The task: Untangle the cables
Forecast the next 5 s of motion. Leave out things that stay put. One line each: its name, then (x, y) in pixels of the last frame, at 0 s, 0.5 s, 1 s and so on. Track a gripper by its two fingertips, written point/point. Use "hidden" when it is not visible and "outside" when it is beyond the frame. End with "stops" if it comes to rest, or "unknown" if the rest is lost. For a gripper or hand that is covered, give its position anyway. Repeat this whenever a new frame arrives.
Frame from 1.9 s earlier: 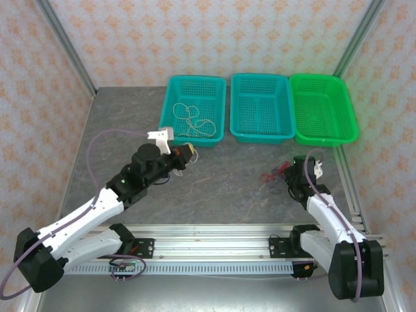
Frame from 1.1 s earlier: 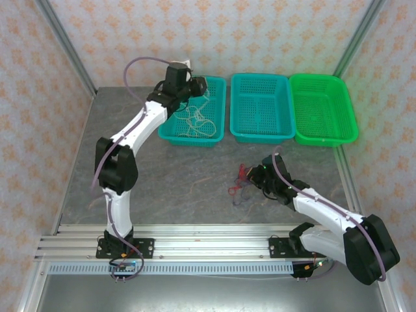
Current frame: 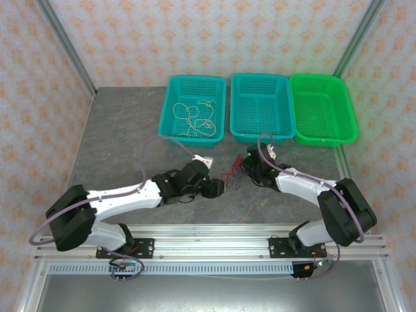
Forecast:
dark blue cable: (237, 179) (240, 174) hidden (254, 177) (254, 177) (254, 177) (252, 180) (235, 175) (225, 185) (222, 185) (221, 186)
dark blue cable: (239, 171) (243, 166) hidden (255, 172) (255, 172) (255, 172) (264, 173) (276, 174) (267, 173) (259, 168) (257, 167)
dark blue cable: (240, 170) (244, 166) hidden (256, 171) (256, 171) (256, 171) (265, 172) (277, 173) (268, 172) (260, 167) (258, 166)
red cable: (233, 170) (239, 165) (249, 166) (252, 168) (253, 169) (252, 169) (259, 171) (272, 171) (260, 169) (253, 166) (252, 166)
robot's left gripper: (211, 182)/(223, 185) (230, 180)/(243, 188) (243, 184)/(244, 184) (231, 180)/(235, 182) (246, 182)/(255, 185) (251, 184)/(257, 186) (243, 186)/(243, 186) (195, 166)/(195, 166) (175, 182)/(175, 182) (183, 171)/(193, 173) (235, 175)/(243, 182)
robot's right gripper: (247, 164)/(247, 164) (248, 165)/(248, 166) (259, 169)/(260, 169) (266, 169)/(266, 169) (262, 171)/(263, 171) (262, 169)/(263, 170) (269, 171)/(269, 171) (287, 174)/(287, 175) (278, 171)/(278, 171) (263, 160)/(264, 161) (262, 162)/(262, 162)

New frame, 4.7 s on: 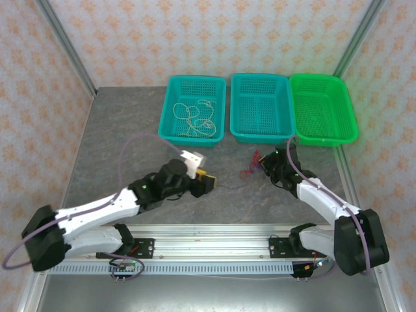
dark blue cable: (222, 185) (221, 186) (213, 188) (190, 191) (177, 185) (182, 178) (238, 119) (246, 99) (251, 107) (256, 114) (259, 118)
dark blue cable: (257, 167) (257, 167) (262, 167) (279, 167) (283, 172) (261, 170) (256, 172) (257, 174) (254, 176) (251, 178) (239, 180)
dark blue cable: (258, 166) (258, 166) (263, 166) (280, 166) (284, 171) (262, 170) (257, 171) (258, 174) (255, 176) (252, 178) (239, 180)
red cable: (252, 166) (252, 166) (257, 166) (274, 167) (276, 173) (258, 172) (254, 172) (253, 174) (251, 176) (248, 177) (238, 180)
robot's left gripper: (205, 173)/(214, 178) (242, 176)/(250, 183) (246, 185)/(246, 185) (209, 164)/(209, 164) (172, 157)/(172, 157) (180, 148)/(180, 148) (209, 77)/(209, 77) (242, 62)/(242, 62) (257, 67)/(257, 67) (242, 86)/(257, 87) (192, 130)/(207, 138)
robot's right gripper: (263, 161)/(263, 162) (262, 161)/(262, 162) (263, 161)/(264, 162) (286, 164)/(286, 164) (295, 171)/(296, 173) (268, 162)/(270, 165) (260, 164)/(261, 166) (263, 167)/(264, 169) (264, 169)/(265, 171) (264, 170)/(266, 172) (224, 173)/(229, 175)

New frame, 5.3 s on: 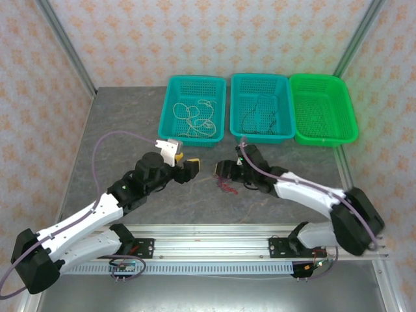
dark blue cable: (222, 181) (228, 178) (227, 178) (226, 179) (226, 177) (231, 166) (257, 153) (246, 158) (234, 162) (235, 162) (229, 165)
dark blue cable: (223, 181) (229, 177) (228, 177) (227, 177) (227, 176) (232, 165) (258, 152) (247, 157) (235, 161) (236, 162) (231, 165)
red cable: (225, 184) (226, 181) (226, 181) (226, 182) (227, 181) (228, 173) (233, 172) (232, 170) (229, 171) stops
robot's left gripper: (183, 154)/(198, 160) (204, 164)/(218, 169) (210, 166)/(224, 169) (210, 166)/(224, 169) (209, 168)/(223, 170) (214, 171)/(225, 172) (212, 175)/(219, 175) (206, 158)/(216, 159) (215, 159)/(223, 158) (227, 159)/(227, 159) (217, 149)/(217, 149)
robot's right gripper: (218, 168)/(230, 171) (246, 157)/(259, 163) (231, 166)/(244, 165) (221, 168)/(232, 162) (227, 160)/(227, 160) (228, 153)/(228, 153) (263, 127)/(263, 127) (254, 132)/(254, 132) (244, 140)/(244, 140) (246, 143)/(246, 143) (267, 172)/(271, 175)

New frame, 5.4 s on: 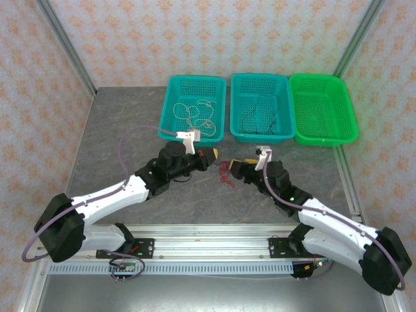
dark blue cable: (224, 167) (218, 165) (176, 179) (174, 167) (175, 155) (185, 158) (196, 169) (211, 179) stops
dark blue cable: (226, 167) (226, 168) (179, 182) (175, 182) (189, 174) (220, 156) (221, 152) (219, 156) (219, 157) (219, 157) (219, 153)
red cable: (226, 174) (224, 172) (195, 181) hidden hidden (215, 164) (217, 159) (215, 165) (216, 167) (217, 169) (218, 162)
robot's left gripper: (216, 151)/(216, 151) (201, 147)/(201, 147) (160, 146)/(160, 146) (166, 142)/(166, 142) (153, 122)/(153, 122) (145, 139)/(145, 139) (155, 174)/(162, 172) (199, 155)/(205, 159) (216, 158)/(218, 160) (209, 153)/(216, 157) (215, 155)/(215, 155)
robot's right gripper: (234, 161)/(246, 161) (235, 154)/(251, 158) (253, 163)/(266, 169) (180, 177)/(193, 167) (174, 174)/(182, 169) (219, 160)/(219, 160) (220, 152)/(221, 152) (217, 158)/(217, 158) (216, 160)/(216, 159) stops

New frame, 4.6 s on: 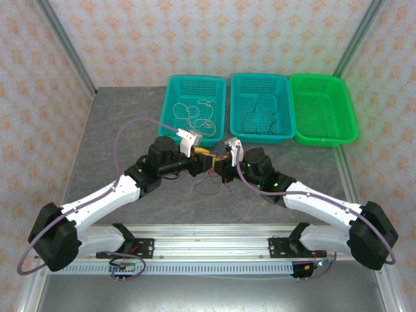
dark blue cable: (212, 182) (212, 182) (194, 175) (187, 130) (242, 68) (257, 100) (253, 118) stops
dark blue cable: (219, 157) (219, 151) (262, 147) (268, 159) (271, 166) (272, 169) (266, 167) (242, 160) (211, 166) (206, 167) (191, 165)
red cable: (217, 169) (219, 160) (257, 151) (259, 166) (260, 176) (262, 180) (256, 179) (235, 173) (211, 181) (205, 184) (218, 182)
robot's left gripper: (209, 153)/(216, 157) (213, 154)/(213, 154) (173, 143)/(173, 143) (177, 115)/(177, 115) (227, 24)/(227, 24) (259, 68)/(259, 68) (244, 89)/(259, 90) (198, 122)/(213, 128) (184, 158)/(198, 162) (197, 158)/(197, 158) (171, 147)/(171, 147)
robot's right gripper: (213, 161)/(213, 161) (216, 157)/(216, 157) (260, 146)/(261, 146) (264, 162)/(265, 163) (263, 173)/(263, 173) (263, 174)/(264, 174) (262, 175)/(263, 175) (237, 166)/(237, 166) (203, 175)/(204, 175) (197, 179)/(197, 179) (217, 176)/(221, 176)

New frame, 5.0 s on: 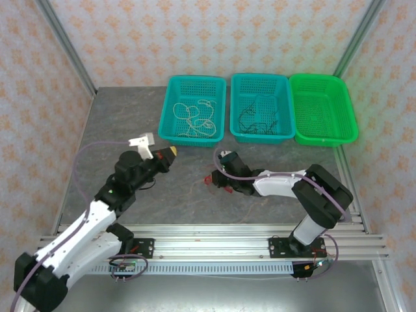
dark blue cable: (194, 166) (158, 158) (201, 134) (253, 117) (259, 119) stops
red cable: (217, 183) (232, 179) (233, 177) (233, 177) (233, 177) (233, 177) (233, 177) (233, 177) (233, 174) (225, 157) (174, 168)
robot's left gripper: (174, 148)/(174, 148) (153, 150)/(153, 150) (201, 117)/(201, 117) (258, 90)/(263, 90) (235, 97)/(252, 100) (205, 143)/(219, 142) (215, 158)/(228, 155) (223, 160)/(231, 157) (231, 155)/(231, 155) (223, 135)/(223, 135) (182, 117)/(182, 117)
robot's right gripper: (214, 176)/(218, 175) (228, 173)/(237, 173) (248, 151)/(263, 154) (265, 158)/(280, 165) (257, 164)/(274, 170) (233, 173)/(252, 176) (232, 173)/(250, 177) (235, 169)/(254, 174) (236, 172)/(254, 176) (235, 170)/(237, 170) (227, 173)/(234, 174)

